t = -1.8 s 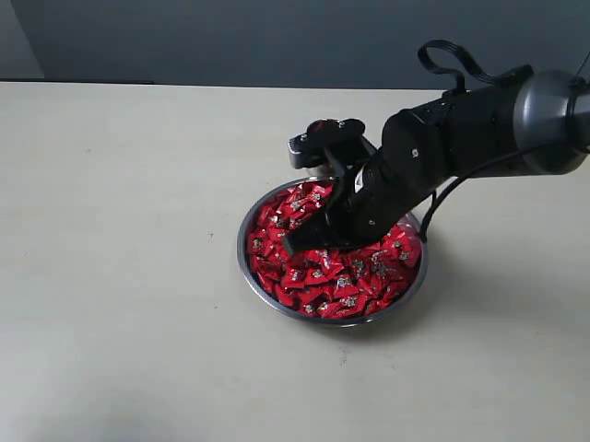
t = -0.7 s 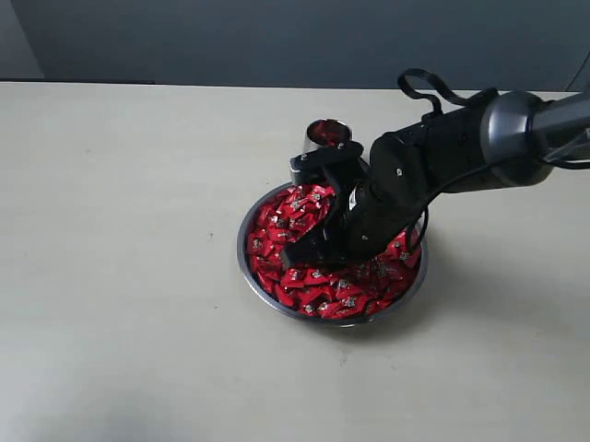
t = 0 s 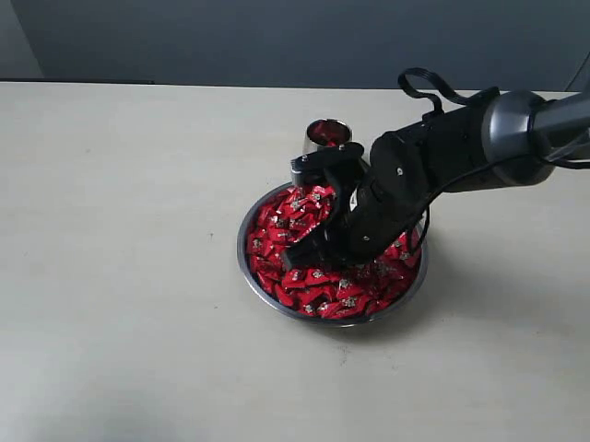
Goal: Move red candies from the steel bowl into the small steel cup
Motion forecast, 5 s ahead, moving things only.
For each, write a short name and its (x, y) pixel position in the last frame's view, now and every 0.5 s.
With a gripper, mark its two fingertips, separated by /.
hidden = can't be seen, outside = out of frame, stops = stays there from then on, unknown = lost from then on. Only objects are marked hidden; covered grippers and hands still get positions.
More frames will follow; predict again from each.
red wrapped candy: hidden hidden (342, 110) (339, 115) (335, 121) (332, 130) (329, 137) (329, 139) (329, 139) hidden hidden
robot's right gripper: (324, 265)/(338, 259) (368, 100)/(383, 95) (337, 80)/(350, 77) (328, 112)/(340, 110) (326, 123)/(338, 120) (325, 123)/(338, 119) (318, 125)/(341, 119) (341, 115)/(341, 115) (371, 176)/(371, 176) (319, 239)/(347, 234) (322, 237)/(351, 233)

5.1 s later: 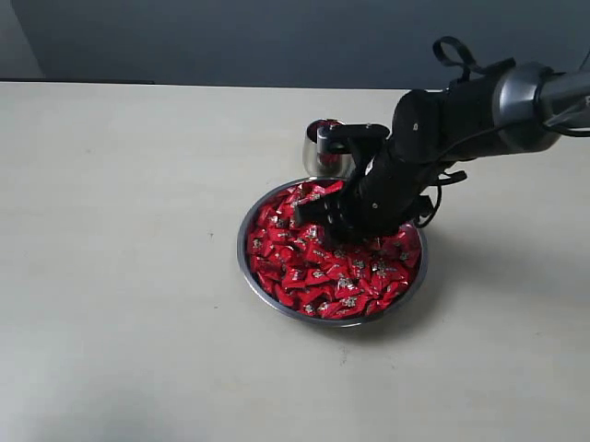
red wrapped candy: (339, 242) hidden hidden (337, 202) (391, 95) (349, 97) (335, 115) (326, 127) (324, 132) stops
robot's right gripper: (324, 243)/(353, 239) (328, 248)/(348, 246) (332, 243)/(344, 241) (329, 197)/(341, 194) (378, 87)/(391, 85) (341, 90)/(353, 89) (330, 97)/(341, 95) (322, 120)/(332, 119) (315, 121)/(338, 117) (326, 116)/(329, 116) (373, 124)/(373, 124)

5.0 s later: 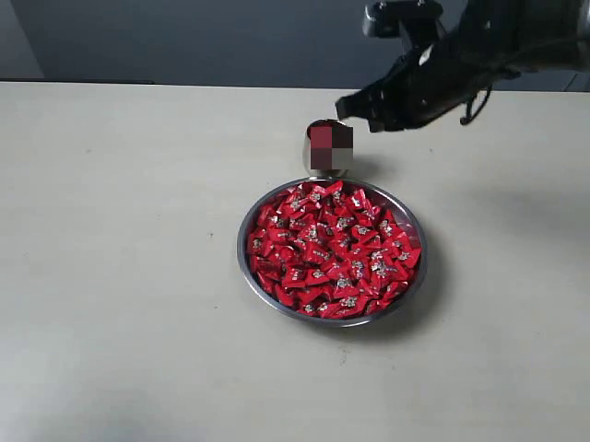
red wrapped candy: (313, 234) (313, 234) (313, 234) (313, 234) (313, 234) (314, 235) (316, 239) (317, 238) (322, 229) (334, 161) (348, 79)
robot's right gripper: (373, 124)/(373, 124) (361, 203)/(362, 203) (322, 221)/(322, 221) (316, 210)/(316, 210) (311, 226)/(312, 226) (295, 224)/(318, 209) (298, 243)/(319, 228) (305, 238)/(314, 232) (306, 225)/(315, 219) (313, 128)/(323, 122) (333, 74)/(343, 71)

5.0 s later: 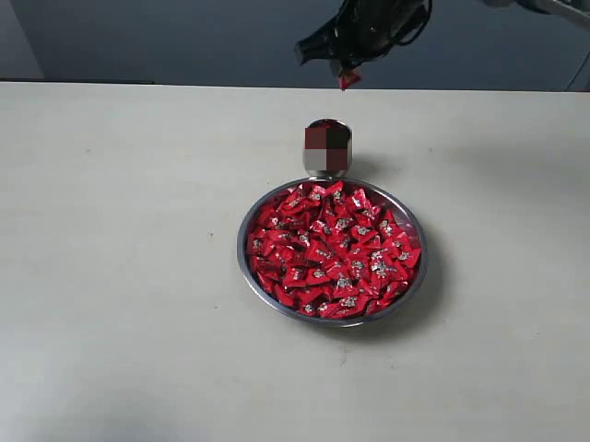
red wrapped candy: (348, 79) (342, 101) (335, 123) (334, 129) (333, 135) (333, 136) (333, 136) (333, 136) hidden (333, 136) hidden
robot's right gripper: (333, 74)/(343, 71) (318, 109)/(328, 106) (323, 113)/(333, 110) (316, 115)/(340, 107) (327, 113)/(339, 109) (342, 113)/(342, 113) (367, 179)/(367, 179) (348, 203)/(348, 203) (333, 218)/(359, 208) (331, 220)/(356, 210) (328, 231)/(353, 221)

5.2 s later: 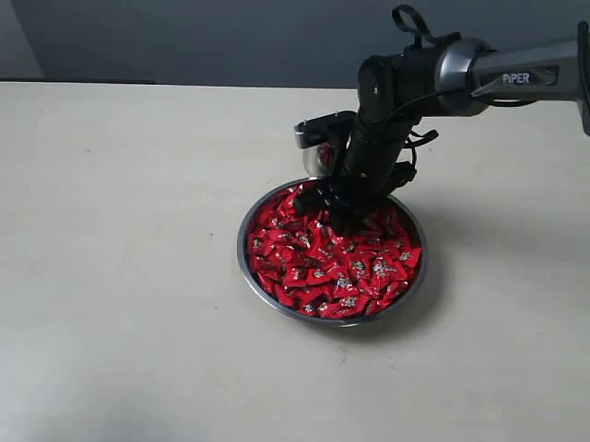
red wrapped candy: (337, 232) (337, 228) (335, 170) (333, 111) (330, 106) (330, 126) (333, 131) (336, 136) (337, 139) (337, 139) hidden
robot's right gripper: (334, 230)/(348, 225) (340, 222)/(340, 222) (338, 188)/(339, 188) (333, 100)/(333, 99) (339, 102)/(339, 101) (335, 117)/(335, 116) (326, 120)/(344, 112) (324, 116)/(346, 107) (352, 137)/(352, 137) (359, 196)/(360, 196) (307, 217)/(307, 217)

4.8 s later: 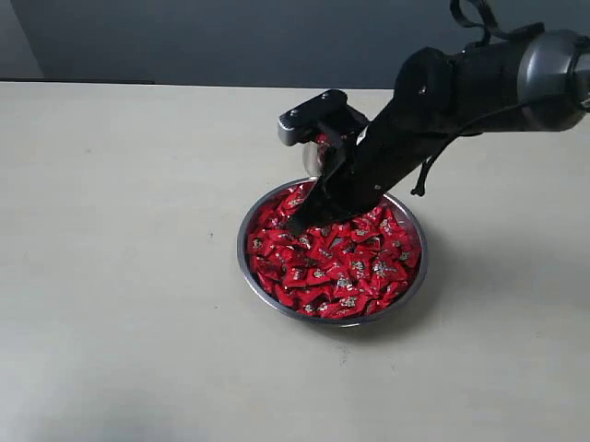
robot's right gripper: (316, 219)/(316, 219) (321, 229)/(321, 228) (309, 240)/(326, 224) (307, 251)/(322, 237) (308, 262)/(323, 249) (310, 259)/(320, 251) (313, 251)/(313, 250) (310, 218)/(310, 217) (314, 233)/(314, 232) (311, 242)/(322, 232) (314, 257)/(327, 246)

